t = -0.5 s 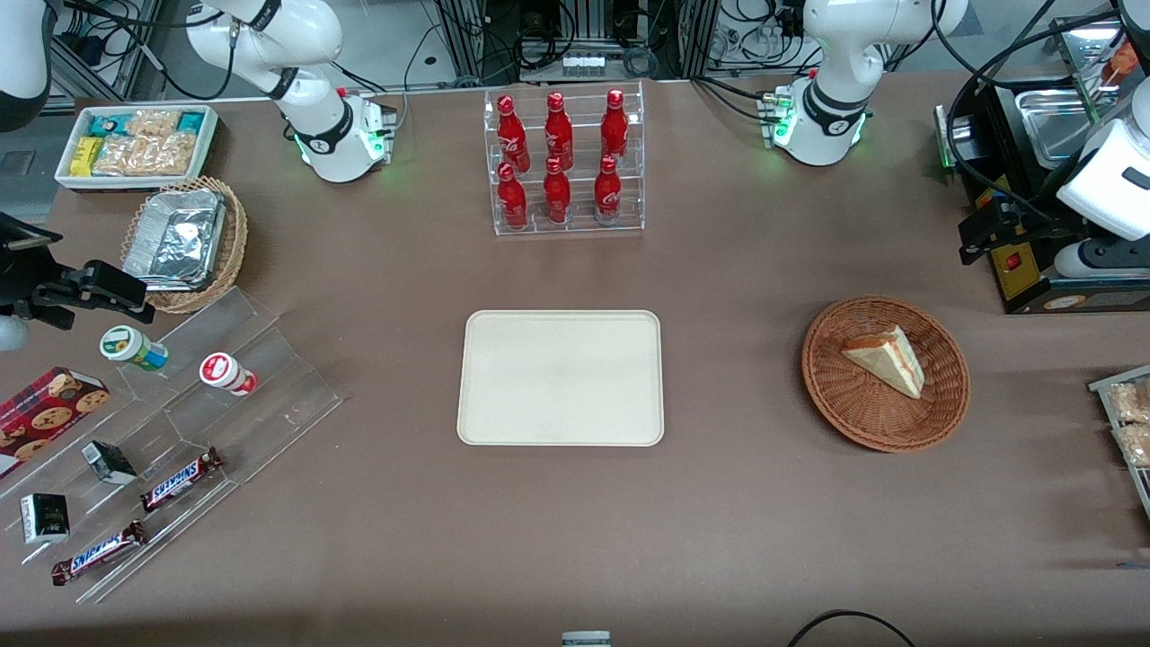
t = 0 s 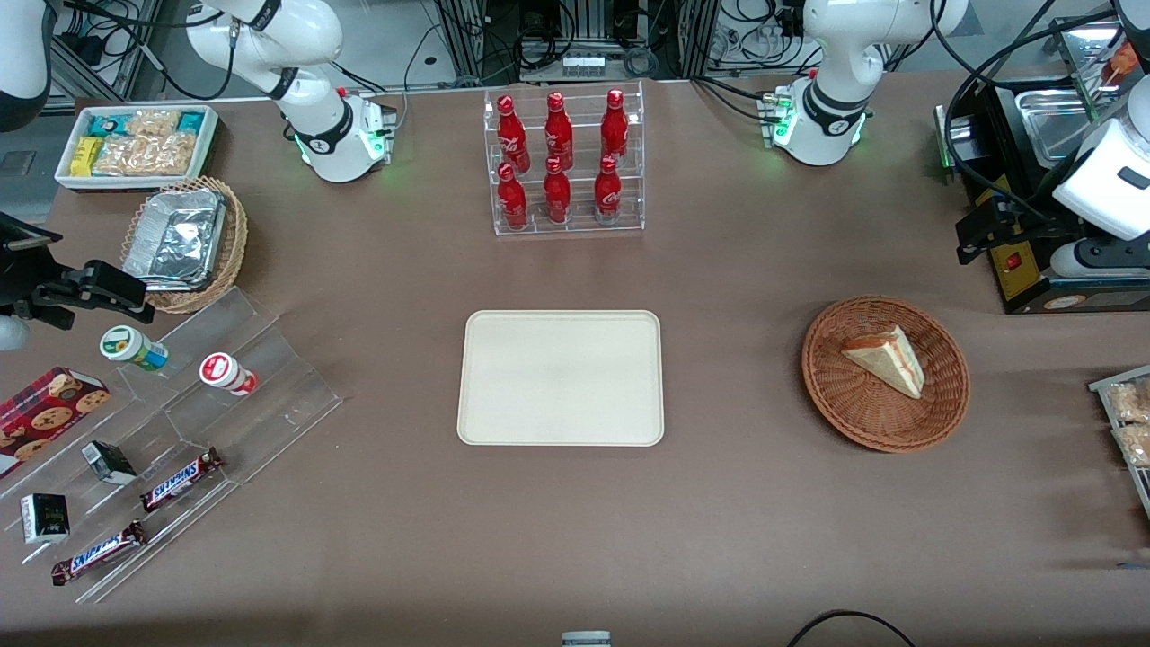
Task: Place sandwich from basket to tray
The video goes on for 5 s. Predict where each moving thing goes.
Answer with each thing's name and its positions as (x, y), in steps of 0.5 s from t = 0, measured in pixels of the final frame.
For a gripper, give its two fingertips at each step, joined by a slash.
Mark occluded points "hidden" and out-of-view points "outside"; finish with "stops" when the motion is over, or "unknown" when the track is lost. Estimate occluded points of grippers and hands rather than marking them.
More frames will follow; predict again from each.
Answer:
triangular sandwich: (889, 359) (889, 359) (889, 359) (889, 359) (889, 359) (889, 359) (888, 359) (876, 358) (791, 361) (706, 375) (639, 377)
gripper: (963, 258)/(1043, 256) (966, 270)/(1038, 254) (949, 307)/(1005, 278) (914, 335)/(951, 298) (907, 362)/(931, 320) (887, 375)/(906, 335) (879, 365)/(891, 340) (879, 348)/(893, 333) (779, 339)/(799, 331) (689, 348)/(710, 344) (630, 350)/(650, 349)

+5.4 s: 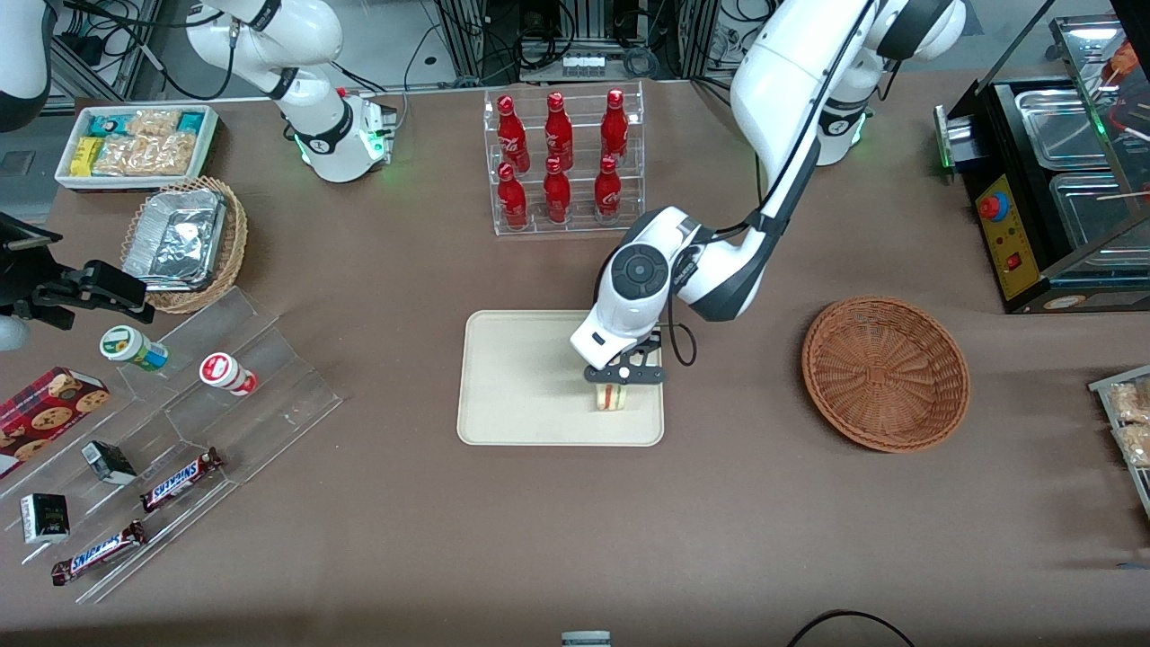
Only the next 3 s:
gripper: (604, 355)/(626, 355) (602, 355)/(630, 356) (613, 344)/(663, 340) (709, 355)/(764, 338) (835, 346)/(896, 329) (936, 324)/(999, 306) (948, 277)/(1018, 264)

